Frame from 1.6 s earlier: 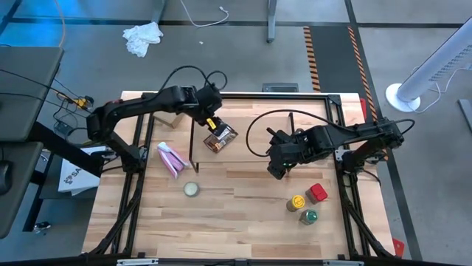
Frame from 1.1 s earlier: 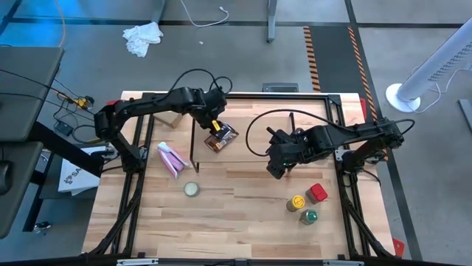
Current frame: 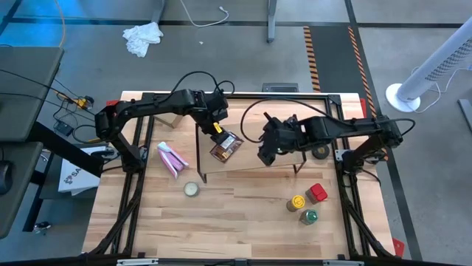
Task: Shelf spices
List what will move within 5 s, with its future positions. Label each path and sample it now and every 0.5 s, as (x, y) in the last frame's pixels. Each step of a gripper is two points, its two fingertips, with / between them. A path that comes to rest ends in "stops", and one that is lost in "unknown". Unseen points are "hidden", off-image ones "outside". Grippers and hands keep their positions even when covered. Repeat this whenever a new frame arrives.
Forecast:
brown snack packet: (226, 146) (226, 148) (226, 150) (226, 150) (225, 153) (226, 157) (228, 161) (228, 163) stops
robot's left gripper: (217, 137)/(222, 141) (219, 140)/(223, 144) (219, 142)/(223, 146) (220, 144)/(224, 148) (221, 146)/(224, 150) (222, 152)/(225, 157) (219, 147)/(222, 152) (217, 153)/(220, 158) (217, 153)/(220, 158) (220, 154)/(223, 159) (221, 161)/(224, 166)
robot's right gripper: (260, 148)/(273, 134) (249, 156)/(260, 140) (246, 151)/(248, 148) (244, 146)/(244, 146) (239, 154)/(239, 154) (238, 150)/(238, 150) (238, 153)/(238, 153) (237, 163)/(237, 163) (241, 170)/(241, 170) (239, 170)/(239, 170) (237, 167)/(237, 167)

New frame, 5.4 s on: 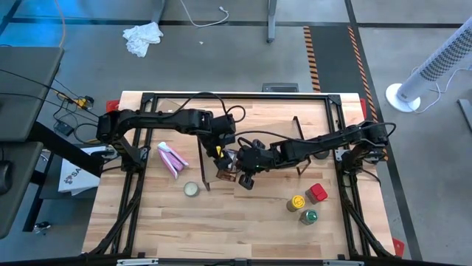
brown snack packet: (229, 166) (228, 158) (209, 131) (210, 119) (212, 118) (223, 134) (219, 151) (234, 169) (236, 176) (238, 183) (238, 183)
wooden shelf with black legs: (254, 147) (254, 147) (254, 147) (254, 147) (250, 129) (248, 116) stops
robot's left gripper: (224, 163)/(226, 167) (226, 155)/(226, 155) (205, 131)/(205, 131) (204, 117)/(204, 117) (206, 115)/(206, 115) (220, 137)/(220, 137) (219, 153)/(219, 153) (233, 171)/(233, 172) (239, 179)/(240, 184) (229, 143)/(233, 152) (200, 101)/(203, 104)
robot's right gripper: (237, 165)/(237, 165) (236, 160)/(236, 160) (252, 172)/(252, 172) (248, 183)/(248, 183) (239, 147)/(239, 147) (251, 114)/(251, 114) (273, 123)/(273, 123) (273, 125)/(273, 125) (273, 128)/(273, 128) (274, 127)/(274, 127) (295, 128)/(296, 128)

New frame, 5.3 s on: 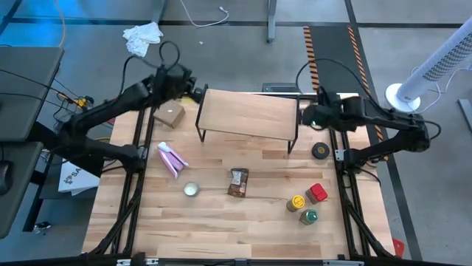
wooden shelf with black legs: (248, 116) (248, 116) (248, 116) (251, 122) (254, 129) stops
robot's left gripper: (196, 78)/(196, 78) (213, 62)/(213, 62) (222, 84)/(222, 84) (221, 100)/(221, 100) (223, 81)/(223, 81) (209, 100)/(209, 100) (217, 133)/(217, 133) (209, 145)/(210, 150) (206, 143)/(208, 154) (208, 143)/(210, 154) (212, 151)/(216, 162)
robot's right gripper: (312, 113)/(312, 113) (302, 90)/(302, 90) (300, 90)/(300, 90) (298, 93)/(298, 93) (305, 82)/(305, 82) (312, 113)/(312, 113) (285, 151)/(285, 151) (285, 195)/(286, 194) (298, 230)/(303, 221) (300, 207)/(306, 196) (299, 205)/(305, 194)

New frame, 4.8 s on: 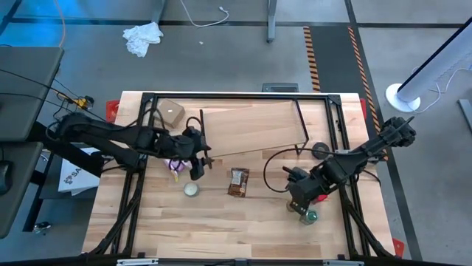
brown snack packet: (238, 183) (238, 183) (238, 183) (239, 183) (240, 183) (240, 183) (247, 185) (255, 187) (262, 190) (266, 193) (267, 195)
wooden shelf with black legs: (254, 130) (254, 130) (254, 130) (263, 128) (272, 126) stops
robot's left gripper: (211, 149)/(214, 160) (212, 152)/(216, 162) (217, 162)/(219, 169) (231, 177)/(231, 177) (232, 178)/(232, 178) (235, 190)/(235, 190) (241, 186)/(241, 186) (272, 198)/(272, 198) (248, 182)/(248, 182) (254, 187)/(254, 187) (269, 188)/(269, 188)
robot's right gripper: (296, 202)/(303, 192) (294, 206)/(300, 195) (288, 191)/(296, 181) (296, 163)/(296, 163) (295, 160)/(295, 160) (296, 158)/(296, 158) (299, 166)/(299, 166) (301, 172)/(301, 172) (300, 168)/(300, 168) (313, 190)/(313, 190) (335, 212)/(335, 212)

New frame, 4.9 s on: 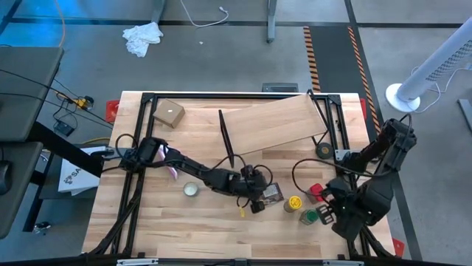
green-lidded spice jar: (309, 216) (305, 221) (300, 225) (296, 229) (280, 231) (274, 230) (259, 226) (252, 225) stops
robot's left gripper: (266, 188)/(266, 188) (268, 168)/(268, 168) (247, 149)/(247, 149) (218, 131)/(218, 131) (182, 115)/(182, 115) (187, 128)/(187, 128) stops
robot's right gripper: (334, 206)/(334, 206) (321, 213)/(321, 213) (312, 213)/(312, 213) (302, 225)/(302, 225) (272, 212)/(272, 212) (300, 239)/(300, 239) (267, 222)/(267, 222) (248, 199)/(248, 199) (259, 190)/(259, 190) (258, 194)/(258, 194) (265, 198)/(265, 198)

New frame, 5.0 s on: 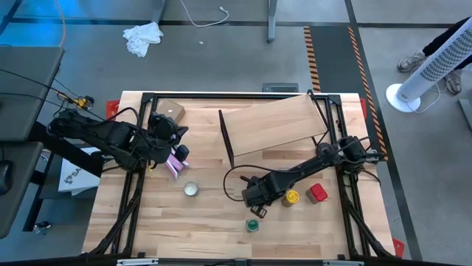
brown snack packet: hidden (267, 194) (265, 194) (259, 190) (255, 187) stops
yellow-lidded spice jar: (290, 198) (290, 198) hidden hidden (272, 195) (272, 196) (268, 202) (267, 203) (266, 204) stops
robot's right gripper: (265, 198)/(265, 198) (272, 192)/(272, 192) (306, 193)/(306, 193) (281, 205)/(281, 205) (292, 186)/(292, 186) (275, 188)/(275, 188) (273, 198)/(273, 198) (279, 200)/(279, 200) (271, 195)/(271, 195) (288, 181)/(288, 181) (312, 178)/(312, 178)

